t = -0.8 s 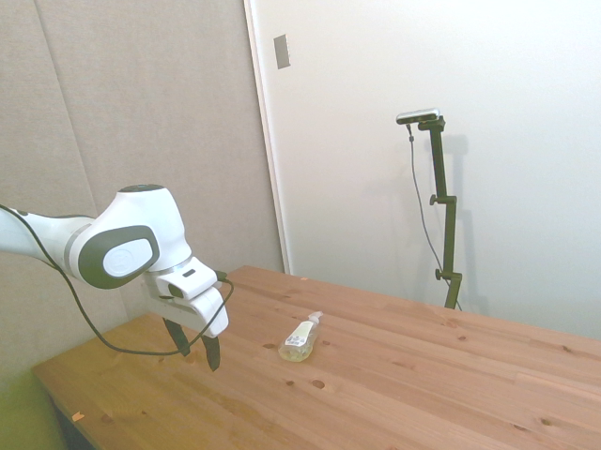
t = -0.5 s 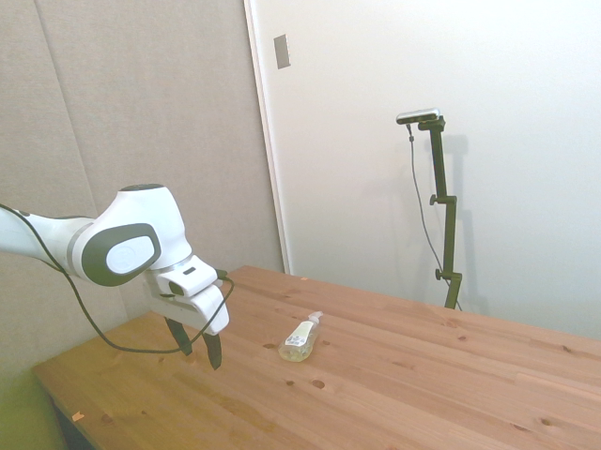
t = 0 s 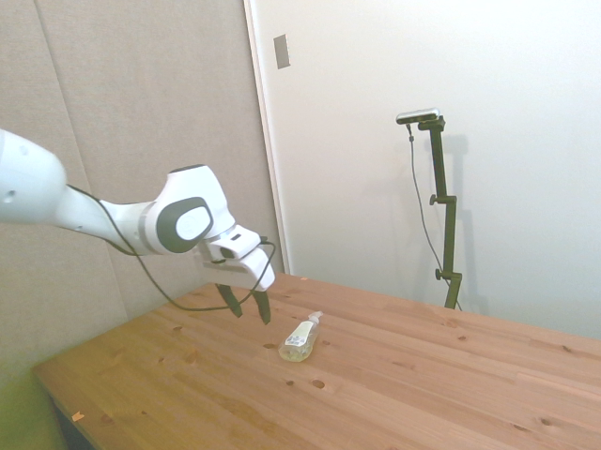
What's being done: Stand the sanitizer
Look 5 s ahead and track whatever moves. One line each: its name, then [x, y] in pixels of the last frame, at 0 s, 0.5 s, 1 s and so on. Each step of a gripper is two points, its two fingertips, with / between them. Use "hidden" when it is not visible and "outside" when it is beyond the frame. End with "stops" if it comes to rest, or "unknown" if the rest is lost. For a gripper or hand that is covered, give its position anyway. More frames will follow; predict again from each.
clear sanitizer pump bottle: [300, 339] [300, 339] [300, 339] [300, 339] [300, 339] [303, 342] [299, 326] [305, 320] [299, 321] [289, 326] [284, 330]
robot gripper: [239, 316]/[267, 323] [286, 310]/[315, 315] [295, 313]/[320, 319] [303, 317]/[326, 324] [311, 320]/[332, 328] [322, 323]/[332, 329] [325, 307]/[331, 310] [322, 290]/[327, 294] [307, 286]/[311, 290] [294, 291]/[297, 297] [289, 298]/[294, 305]

